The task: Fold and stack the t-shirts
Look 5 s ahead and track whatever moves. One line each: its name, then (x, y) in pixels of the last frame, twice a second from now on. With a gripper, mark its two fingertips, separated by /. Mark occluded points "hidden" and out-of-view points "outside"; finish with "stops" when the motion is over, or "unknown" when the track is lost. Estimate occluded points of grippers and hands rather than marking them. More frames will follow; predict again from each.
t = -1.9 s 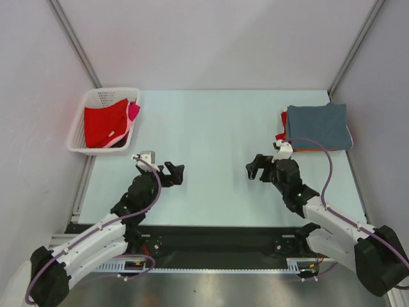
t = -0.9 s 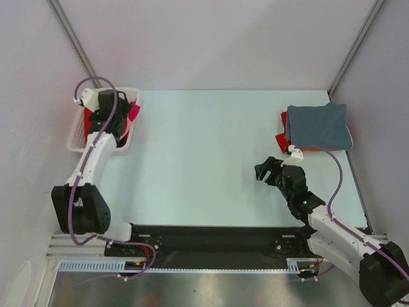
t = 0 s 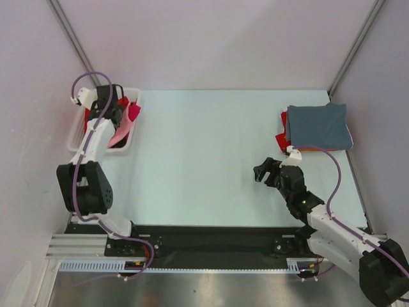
red t-shirt: (104, 120) (125, 119) (203, 125) (217, 158) (212, 169) stops
robot's left gripper: (113, 114)/(114, 113) (119, 90)/(119, 90) (180, 67)/(180, 67) (176, 151)/(176, 151) (149, 158)/(149, 157) (159, 158)/(175, 147) (192, 163)/(210, 157) (195, 167)/(213, 163) (197, 166)/(215, 164) (196, 153)/(212, 154) (195, 154)/(195, 154)
robot's right gripper: (255, 168)/(271, 171) (256, 170)/(272, 173) (257, 169)/(273, 172) (257, 169)/(266, 170) (252, 174)/(254, 174) (254, 168)/(270, 172) (267, 175)/(274, 178) (265, 183)/(273, 188) (267, 182)/(267, 182) (268, 179)/(268, 179) (270, 180)/(270, 180)

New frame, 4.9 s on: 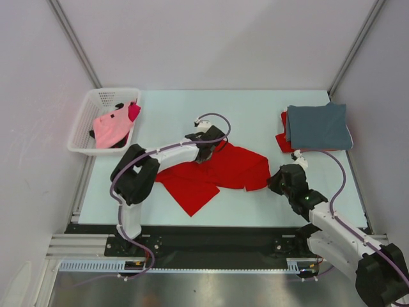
red t-shirt: (210, 170) (205, 156) (201, 143) (202, 148) (205, 155) (206, 157) (206, 157) (202, 156) (199, 146) (198, 145) (203, 146)
robot's left gripper: (196, 156)/(196, 156) (155, 118)/(155, 118) (123, 96)/(123, 96) (85, 101)/(85, 101) (154, 87)/(167, 79) (143, 129)/(163, 118) (141, 180)/(158, 168) (141, 195)/(155, 181) (143, 189)/(156, 175) (146, 189)/(159, 177) (144, 196)/(157, 183)
robot's right gripper: (269, 180)/(269, 180) (281, 149)/(281, 149) (303, 119)/(303, 119) (338, 123)/(338, 123) (282, 101)/(293, 112) (272, 140)/(285, 149) (267, 175)/(278, 183) (259, 158)/(270, 166) (254, 124)/(261, 130) (259, 128)/(270, 135) (266, 147)/(279, 154)

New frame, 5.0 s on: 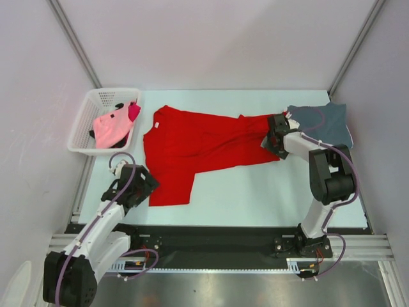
red t-shirt: (203, 146) (203, 146) (203, 146) (203, 146) (203, 146) (208, 140) (209, 120) (189, 116) (200, 161) (217, 171) (213, 103)
robot's left gripper: (144, 196)/(157, 183) (144, 198)/(157, 186) (145, 200)/(156, 190) (147, 203)/(155, 195) (152, 199)/(152, 199) (155, 172)/(155, 172) (145, 86)/(145, 86) (60, 44)/(60, 44) (49, 33)/(49, 33) (163, 113)/(163, 113) outside
robot's right gripper: (267, 148)/(279, 155) (272, 157)/(281, 162) (278, 159)/(278, 159) (279, 160)/(279, 160) (279, 159)/(279, 159) (279, 157)/(279, 157) (280, 103)/(280, 103) (331, 86)/(331, 86) (342, 88)/(342, 88) (281, 132)/(281, 132) (308, 37)/(308, 37)

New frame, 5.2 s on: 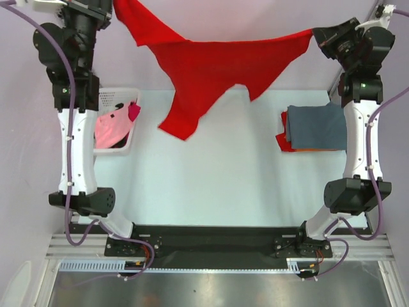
red t-shirt: (208, 67) (205, 102) (210, 128) (210, 137) (212, 136) (212, 134) (213, 132) stops
robot's left gripper: outside (145, 86)/(145, 86) (142, 157)/(142, 157) (142, 167)/(142, 167) (146, 150)/(146, 150) (146, 126)/(146, 126) (153, 112)/(153, 112) (158, 101)/(158, 101) (164, 103)/(171, 98) (158, 118)/(173, 106) (152, 148)/(164, 134)
robot's right gripper: (315, 31)/(315, 31) (284, 108)/(284, 108) (284, 154)/(284, 154) (281, 177)/(281, 177) (276, 163)/(276, 163) (276, 144)/(276, 144) (276, 137)/(276, 137) (278, 137)/(278, 137) (273, 131)/(281, 138) (271, 152)/(276, 157) (271, 158)/(276, 165)

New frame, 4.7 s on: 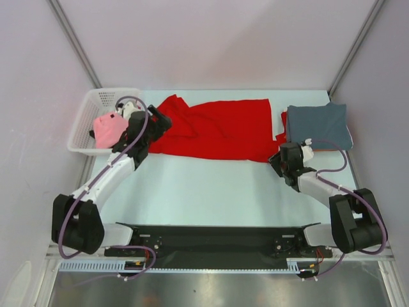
red t-shirt: (213, 130) (215, 131) (217, 132) (220, 134) (220, 134) (213, 128) (207, 122) (207, 122) (213, 115) (206, 46) (212, 107)
robot's left gripper: (155, 131)/(169, 119) (150, 149)/(161, 135) (153, 158)/(161, 143) (159, 161)/(163, 149) (154, 155)/(154, 155) (148, 140)/(148, 140) (109, 84)/(109, 84) (97, 62)/(97, 62) (137, 55)/(137, 55) (128, 6)/(128, 6) (147, 112)/(147, 112)
robot's right gripper: (270, 158)/(275, 164) (274, 158)/(275, 160) (283, 164)/(283, 164) (284, 167)/(284, 167) (286, 164)/(286, 164) (286, 145)/(286, 145) (309, 98)/(309, 98) (326, 71)/(326, 71) (303, 66)/(303, 66) (311, 35)/(311, 35) (278, 131)/(278, 131)

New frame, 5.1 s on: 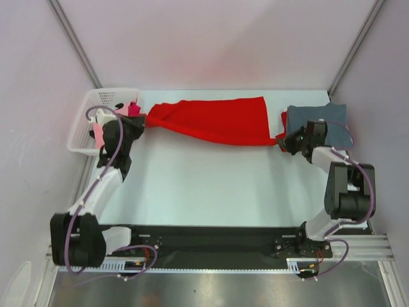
red t-shirt: (216, 121) (212, 141) (213, 147) stops
robot's left gripper: (143, 116)/(143, 116) (145, 170)/(145, 170) (134, 187)/(144, 173) (145, 157)/(160, 148) (165, 136)/(180, 128) (166, 129)/(182, 123) (159, 121)/(173, 113) (163, 119)/(175, 113) (168, 113)/(176, 109) (175, 111)/(179, 108) (172, 106)/(182, 99)
robot's right gripper: (277, 141)/(277, 141) (282, 165)/(282, 165) (285, 168)/(291, 175) (272, 147)/(277, 150) (277, 154)/(284, 157) (282, 158)/(283, 158) (279, 154)/(279, 154) (275, 144)/(275, 144) (276, 146)/(276, 146) (280, 151)/(280, 151) (279, 152)/(285, 156)

